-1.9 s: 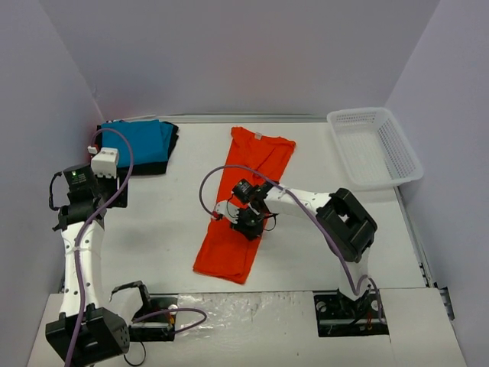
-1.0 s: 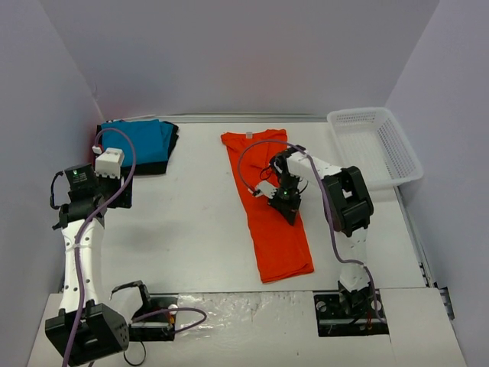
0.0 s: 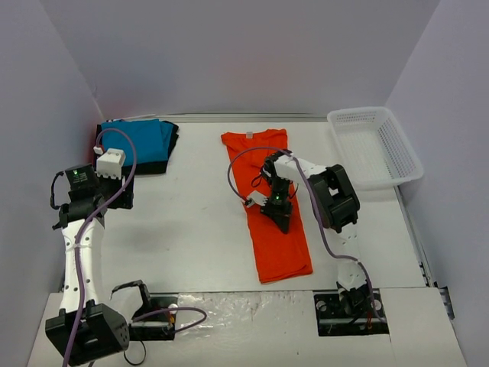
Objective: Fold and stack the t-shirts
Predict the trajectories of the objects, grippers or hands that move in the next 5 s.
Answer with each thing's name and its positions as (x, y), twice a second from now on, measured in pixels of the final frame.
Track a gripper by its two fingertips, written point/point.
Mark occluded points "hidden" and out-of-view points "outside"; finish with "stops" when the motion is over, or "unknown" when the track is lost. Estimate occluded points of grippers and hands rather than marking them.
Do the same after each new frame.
orange t-shirt: (269, 205) (264, 199) (259, 183) (255, 173) stops
robot's left gripper: (109, 193)/(131, 195) (110, 194)/(132, 197) (113, 195)/(134, 198) (112, 196)/(135, 199) (112, 191)/(139, 197) (120, 179)/(150, 193) (164, 185)/(186, 205) (205, 193)/(217, 219) (235, 202)/(242, 229) (243, 210)/(249, 237) (246, 216)/(252, 242)
robot's right gripper: (284, 234)/(285, 233) (277, 227)/(278, 226) (271, 209)/(272, 208) (263, 191)/(264, 190) (267, 201)/(269, 197) (303, 183)/(324, 161) (309, 202)/(329, 184) (308, 206)/(330, 190) (313, 202)/(336, 188) (319, 201)/(344, 188) (320, 200)/(344, 188)

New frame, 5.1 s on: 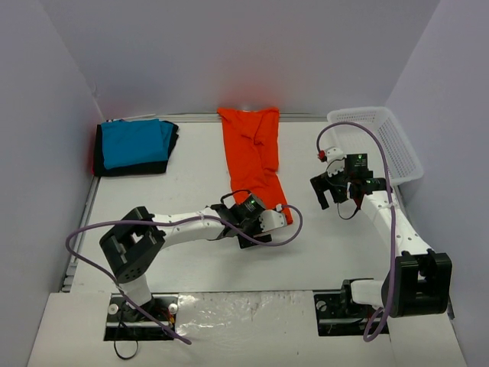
orange t-shirt: (255, 171) (255, 171) (253, 171) (251, 171) (250, 172) (250, 172) (250, 172) (250, 172) (249, 179) (249, 182) (249, 177)
robot's left gripper: (246, 218)/(252, 240) (247, 228)/(248, 232) (242, 226)/(242, 228) (234, 226)/(234, 227) (229, 224)/(230, 226) (229, 224)/(230, 226) (227, 224)/(228, 225) (227, 225)/(228, 227) (227, 235)/(227, 237) (226, 241)/(227, 243) (226, 229)/(226, 230)
robot's right gripper: (319, 201)/(344, 188) (319, 201)/(344, 188) (313, 203)/(335, 189) (300, 224)/(308, 199) (284, 239)/(283, 215) (274, 243)/(272, 222) (269, 237)/(268, 227) (271, 231)/(271, 229) (277, 233)/(277, 231) (280, 236)/(280, 234) (277, 224)/(277, 222)

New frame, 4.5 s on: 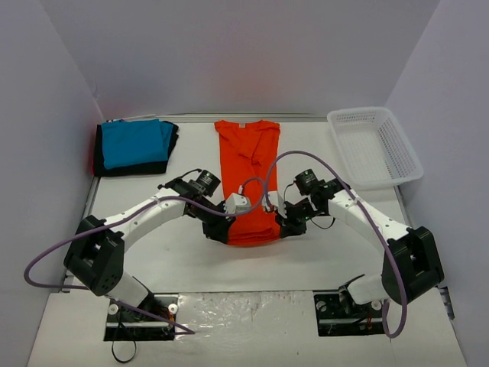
orange t-shirt: (249, 182) (249, 177) (249, 172) (250, 168) stops
robot's left gripper: (226, 241)/(227, 242) (225, 228)/(226, 229) (224, 210)/(225, 211) (232, 187)/(232, 189) (229, 179)/(229, 180) (229, 174)/(230, 175) (227, 161)/(233, 170) (222, 172)/(228, 185) (225, 200)/(230, 213) (230, 201)/(234, 209) (233, 206)/(233, 208)
robot's right gripper: (280, 236)/(280, 234) (277, 223)/(277, 222) (275, 205)/(275, 203) (279, 185)/(279, 184) (273, 173)/(274, 171) (273, 170)/(274, 169) (274, 167)/(276, 158) (281, 182)/(283, 171) (283, 198)/(286, 188) (283, 202)/(285, 193) (283, 203)/(285, 194)

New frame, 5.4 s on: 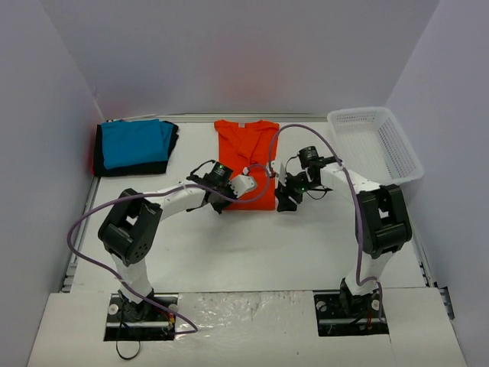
orange t-shirt: (248, 165) (247, 165) (247, 165) (247, 166) (248, 177) (251, 195) (251, 204) (251, 204) (250, 204) (249, 202) (249, 198)
robot's left gripper: (226, 206)/(227, 208) (226, 208)/(227, 209) (225, 208)/(226, 209) (224, 209)/(225, 210) (223, 220)/(224, 221) (222, 237)/(222, 239) (221, 236)/(221, 238) (219, 232)/(219, 233) (219, 215)/(220, 217) (216, 198)/(216, 200) (220, 184)/(220, 185)
robot's right gripper: (277, 210)/(279, 199) (269, 209)/(270, 198) (266, 211)/(267, 202) (265, 207)/(265, 206) (270, 218)/(270, 216) (276, 233)/(276, 231) (281, 232)/(280, 230) (282, 218)/(282, 217) (281, 208)/(281, 206) (276, 193)/(276, 191) (277, 178)/(277, 176)

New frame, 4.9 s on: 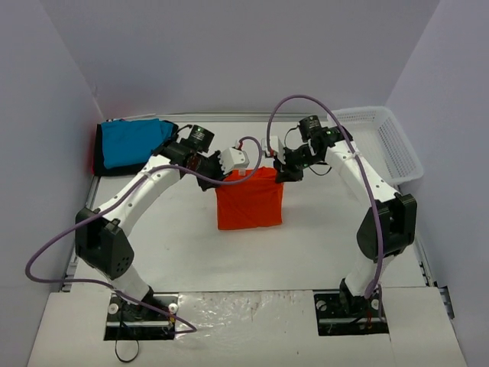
orange t-shirt: (249, 199) (250, 196) (254, 187) (254, 188) (254, 188) (254, 188) (253, 188) (250, 188) stops
robot's left gripper: (218, 186)/(218, 187) (221, 176)/(222, 177) (212, 168)/(216, 175) (184, 146)/(201, 163) (165, 174)/(188, 185) (157, 176)/(180, 178) (166, 184)/(187, 184) (184, 192)/(199, 184) (211, 204)/(222, 192) (226, 201)/(236, 189) (230, 197)/(239, 188)
robot's right gripper: (276, 182)/(276, 180) (275, 170)/(275, 168) (271, 163)/(273, 156) (268, 155)/(276, 141) (253, 202)/(258, 185) (242, 211)/(245, 194) (237, 217)/(238, 205) (230, 204)/(230, 202) (227, 207)/(227, 205) (228, 208)/(228, 206) (230, 210)/(230, 208)

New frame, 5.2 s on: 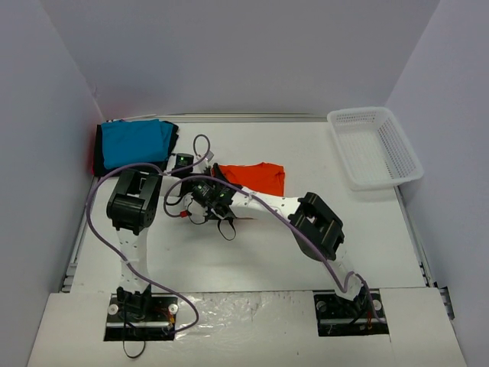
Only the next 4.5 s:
orange t-shirt: (249, 190) (251, 190) (249, 188) (232, 172) (215, 156) (195, 152) (186, 147) (177, 141) (159, 131) (148, 132)
robot's left gripper: (232, 197)/(238, 191) (236, 196)/(237, 195) (232, 194)/(233, 193) (215, 175)/(217, 175) (197, 148)/(199, 149) (178, 138)/(180, 139) (170, 129)/(172, 130) (165, 125)/(167, 126) (144, 116)/(146, 117) (127, 123)/(130, 123)
robot's right gripper: (230, 210)/(230, 208) (233, 227)/(234, 202) (275, 196)/(285, 167) (301, 200)/(316, 178) (307, 205)/(323, 186) (305, 209)/(320, 191) (305, 211)/(321, 194) (306, 214)/(321, 197) stops

